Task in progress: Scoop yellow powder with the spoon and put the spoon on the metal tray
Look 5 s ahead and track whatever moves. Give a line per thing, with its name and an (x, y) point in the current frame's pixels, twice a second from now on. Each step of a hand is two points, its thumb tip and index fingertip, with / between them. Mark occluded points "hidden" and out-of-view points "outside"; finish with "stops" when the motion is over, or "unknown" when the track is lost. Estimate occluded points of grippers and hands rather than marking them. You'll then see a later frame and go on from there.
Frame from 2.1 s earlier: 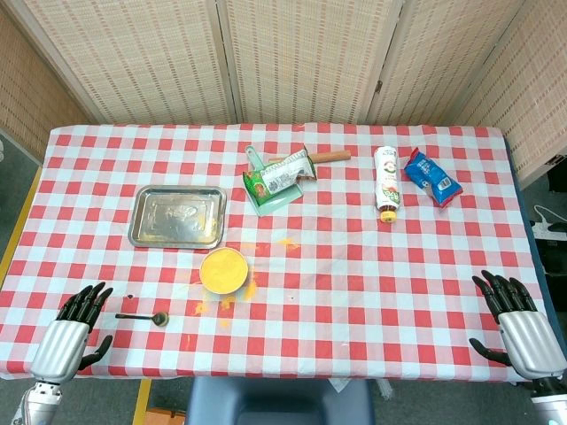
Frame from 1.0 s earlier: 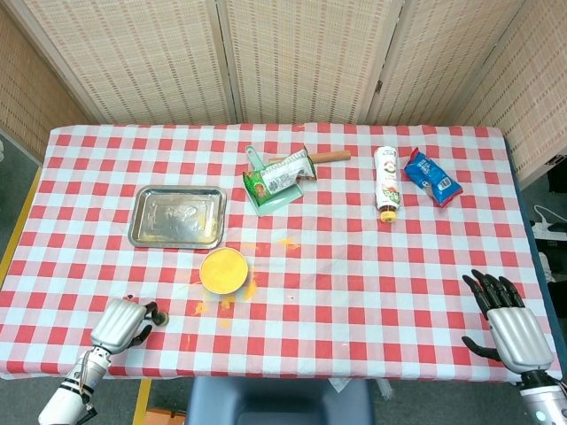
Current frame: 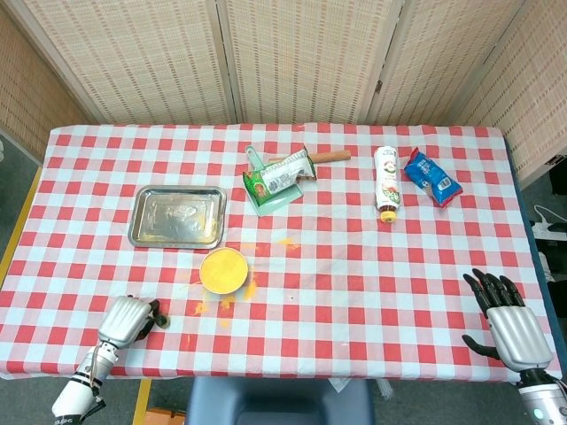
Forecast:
small dark spoon: (147, 319) (144, 316) (140, 298) (150, 275) (173, 263) (197, 259) (203, 260) (207, 264) (207, 266) (203, 267) (201, 268)
left robot hand: (152, 321)/(156, 314) (152, 319)/(154, 313) (149, 305)/(151, 297) (160, 279)/(164, 272) (185, 269)/(190, 261) (213, 268)/(217, 259) (219, 270)/(223, 260) (223, 274)/(228, 265) (222, 277)/(227, 267) (218, 277)/(225, 267) (216, 277)/(221, 267)

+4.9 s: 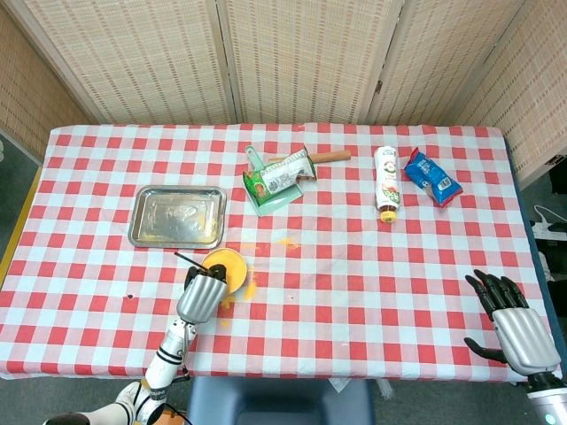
small dark spoon: (201, 267) (200, 269) (205, 267) (205, 267) (204, 269) (203, 272) (202, 276) (204, 279) (204, 281) stops
left robot hand: (216, 277)/(222, 267) (215, 278)/(216, 267) (209, 274)/(211, 261) (190, 267)/(193, 255) (177, 265)/(183, 252) (176, 269)/(183, 257) (180, 275)/(186, 264) (182, 281)/(189, 268) (182, 283)/(189, 268) (183, 283)/(190, 268) (183, 279)/(190, 264)

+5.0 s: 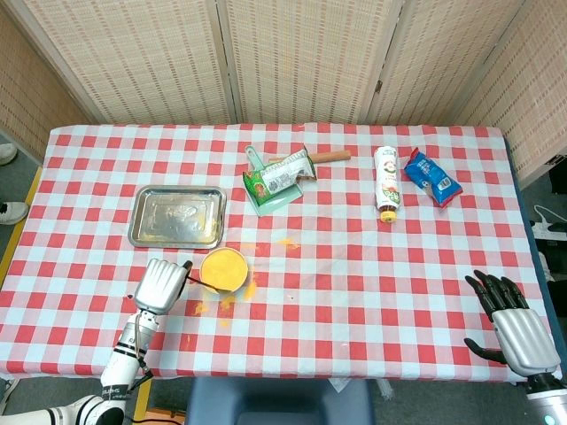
small dark spoon: (203, 283) (205, 278) (211, 275) (214, 271) (208, 263) (209, 263) (205, 265) (199, 258) (204, 254) (205, 252) (212, 261)
left robot hand: (183, 279)/(190, 264) (183, 274)/(187, 259) (190, 270)/(195, 256) (198, 267)/(202, 253) (192, 259)/(195, 244) (191, 259)/(195, 244) (188, 262)/(191, 247) (182, 254)/(184, 239) (185, 251)/(189, 236) (187, 249)/(190, 234) (193, 257)/(197, 243)

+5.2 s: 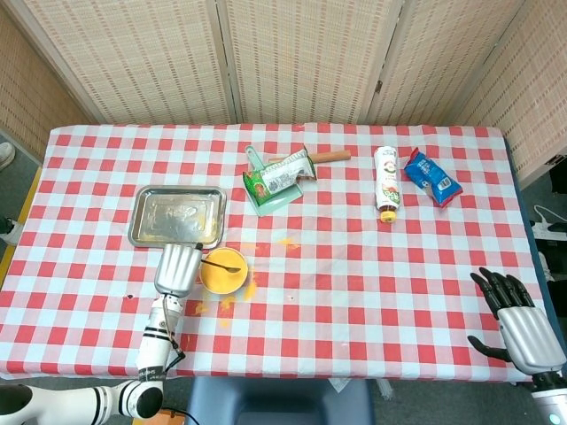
small dark spoon: (214, 265) (200, 247) (205, 257) (212, 269) (211, 275) (204, 256) (211, 268) (190, 242) (178, 221) stops
left robot hand: (196, 260)/(200, 246) (183, 244)/(187, 229) (190, 255)/(192, 241) (194, 266)/(197, 251) (195, 270)/(198, 256) (188, 253)/(190, 238) (190, 264)/(195, 249) (169, 239)/(172, 224) (156, 221)/(159, 206) (157, 222)/(159, 204) (166, 228)/(166, 197)

